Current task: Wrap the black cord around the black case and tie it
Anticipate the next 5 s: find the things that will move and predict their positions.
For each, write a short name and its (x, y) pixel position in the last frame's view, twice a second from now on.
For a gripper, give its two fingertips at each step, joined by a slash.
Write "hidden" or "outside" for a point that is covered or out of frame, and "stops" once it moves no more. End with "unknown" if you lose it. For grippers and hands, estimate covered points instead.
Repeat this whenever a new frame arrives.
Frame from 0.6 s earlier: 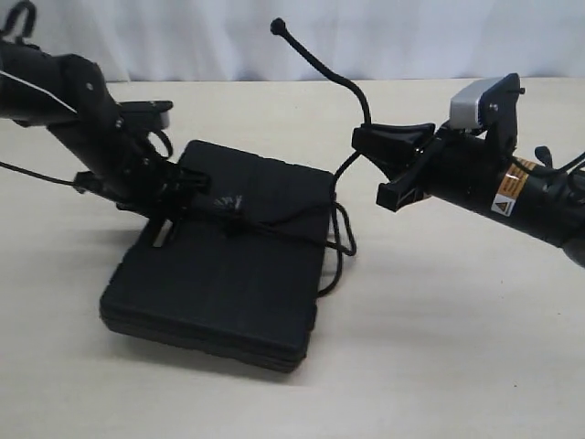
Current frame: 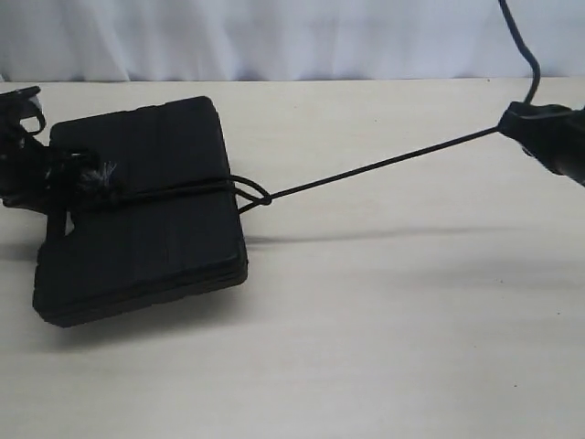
black plastic case: (140, 209) (168, 205) (197, 200) (226, 195) (249, 202) stops
black cord: (302, 187) (321, 189) (341, 190) (361, 191) (370, 191) stops
robot's left gripper: (63, 210)/(77, 207) (122, 182)/(134, 180) (148, 189)/(160, 188) (155, 169)/(170, 170) (164, 154)/(195, 157) (133, 124)/(146, 126) (47, 221)/(48, 221) outside outside outside outside
robot's right gripper: (516, 110)/(520, 112) (572, 126)/(576, 128) (583, 113)/outside (563, 125)/(567, 126) (566, 118)/(580, 124) outside (562, 211)/(566, 210) outside outside (570, 271)/(575, 271) outside

